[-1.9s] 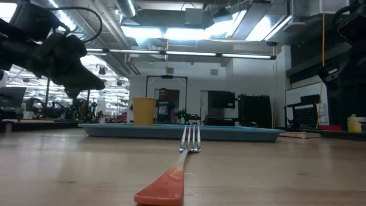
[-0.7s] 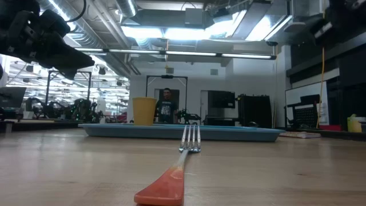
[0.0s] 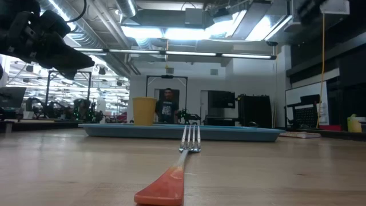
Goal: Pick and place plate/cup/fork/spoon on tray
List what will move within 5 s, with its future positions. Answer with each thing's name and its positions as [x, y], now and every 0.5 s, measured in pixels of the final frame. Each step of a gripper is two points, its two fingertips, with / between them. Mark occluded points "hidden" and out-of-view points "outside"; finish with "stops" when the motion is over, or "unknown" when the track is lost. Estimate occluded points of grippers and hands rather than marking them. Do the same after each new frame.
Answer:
fork with orange handle: [178, 169] [178, 169] [178, 169] [177, 169] [175, 169] [173, 168] [182, 168] [209, 168] [223, 162] [188, 137] [136, 92]
robot's right gripper: outside [238, 6]/[239, 22] [190, 30]/[199, 46] [188, 32]/[207, 48] [177, 116]/[201, 124] [163, 158]/[187, 164] [184, 176]/[207, 179] [204, 171]/[224, 171] [213, 170]/[215, 170] [187, 134]/[188, 134] [142, 88]/[142, 88]

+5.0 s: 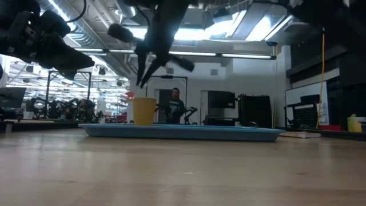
fork with orange handle: [136, 92] [141, 110] [140, 120] [141, 122] [142, 122] [144, 124] [141, 124] [141, 124] [141, 125] stops
robot's right gripper: [142, 88]/[142, 88] [144, 104]/[144, 104] [146, 119]/[146, 120] [142, 117]/[145, 118] [145, 119]/[148, 121] [145, 119]/[149, 121] [143, 118]/[146, 120] [142, 118]/[145, 119] [141, 118]/[147, 121] [127, 106]/[133, 110] [92, 33]/[99, 39]

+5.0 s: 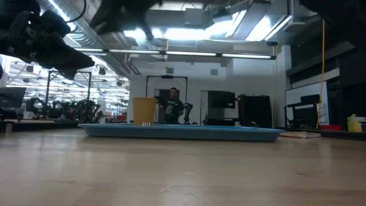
robot's right gripper: [92, 33]/[99, 39] [92, 0]/[98, 8] [93, 3]/[99, 10] outside/[109, 1] outside outside/[211, 3] [256, 17]/[256, 22] [286, 19]/[283, 24] [298, 19]/[294, 23] [294, 46]/[290, 49] [302, 48]/[296, 50]

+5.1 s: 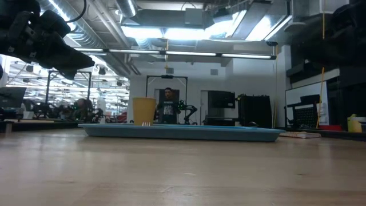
robot's left gripper: [93, 64]/[91, 62] [93, 64]/[91, 62] [93, 64]/[91, 62] [93, 58]/[91, 55] [94, 52]/[91, 50] stops

